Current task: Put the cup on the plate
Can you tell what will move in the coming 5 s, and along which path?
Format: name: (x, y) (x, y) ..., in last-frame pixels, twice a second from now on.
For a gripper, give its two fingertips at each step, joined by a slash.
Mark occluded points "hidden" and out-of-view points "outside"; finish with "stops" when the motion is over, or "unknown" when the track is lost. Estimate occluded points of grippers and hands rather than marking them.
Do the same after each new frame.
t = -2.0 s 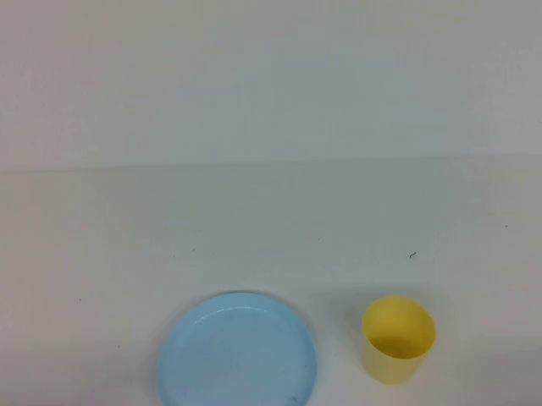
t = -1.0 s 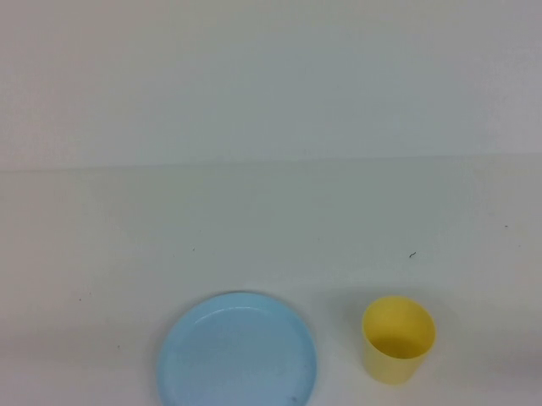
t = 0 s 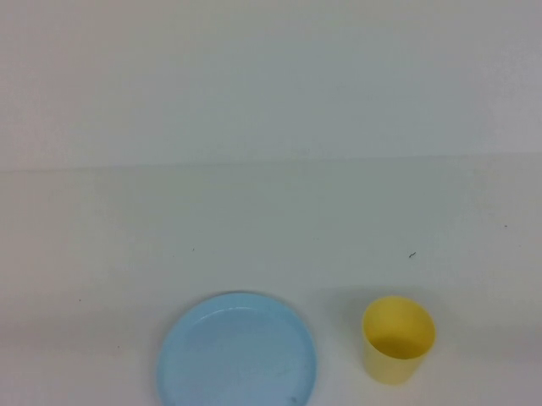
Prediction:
light blue plate: (237, 366) (237, 366) (237, 366) (237, 366) (235, 366) (244, 368) (242, 370) (242, 371) (264, 372) (286, 373) (308, 374)
yellow cup: (398, 339) (398, 339) (398, 339) (398, 339) (398, 339) (398, 339) (398, 339) (398, 339) (406, 340) (415, 340) (423, 341)
robot's left gripper: outside (19, 354)/(22, 355) (121, 270)/(155, 284) (142, 307)/(174, 319) (165, 336)/(194, 347) (181, 338)/(181, 338) (181, 330)/(181, 331) (175, 343)/(185, 347) (222, 327)/(222, 327) (237, 336)/(259, 345) (189, 236)/(192, 237)
robot's right gripper: outside outside outside (531, 347)/(531, 347) outside outside outside outside outside outside outside

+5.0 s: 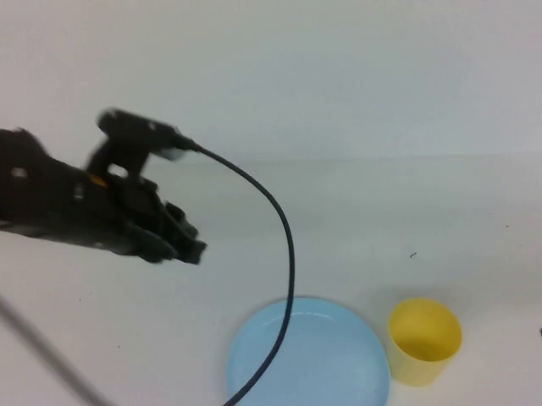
yellow cup: (423, 341) (424, 341) (424, 341) (392, 332) (337, 318) (319, 331) (313, 345) (311, 350) stops
robot's left gripper: (189, 236)/(192, 237) (61, 209)/(61, 209) outside outside outside outside outside outside outside outside outside
robot's right gripper: outside (445, 291)/(467, 279) (441, 313)/(461, 298) (447, 319)/(449, 318) (376, 270)/(378, 269) (323, 318)/(325, 316) (329, 323)/(331, 321) (323, 324)/(325, 323) (313, 337)/(332, 320) (330, 292)/(347, 279) (419, 365)/(419, 365)

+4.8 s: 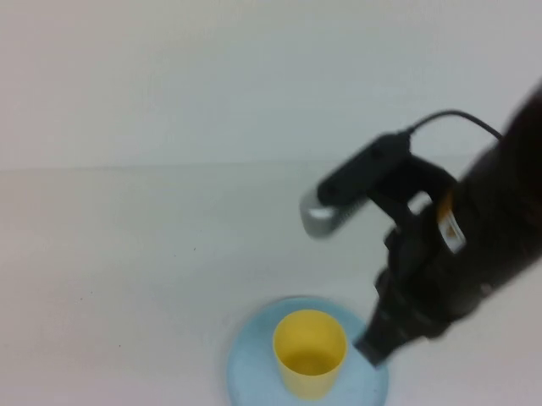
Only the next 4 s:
robot's right gripper: (385, 318)/(386, 317) (539, 356)/(539, 356) outside outside outside outside outside outside outside

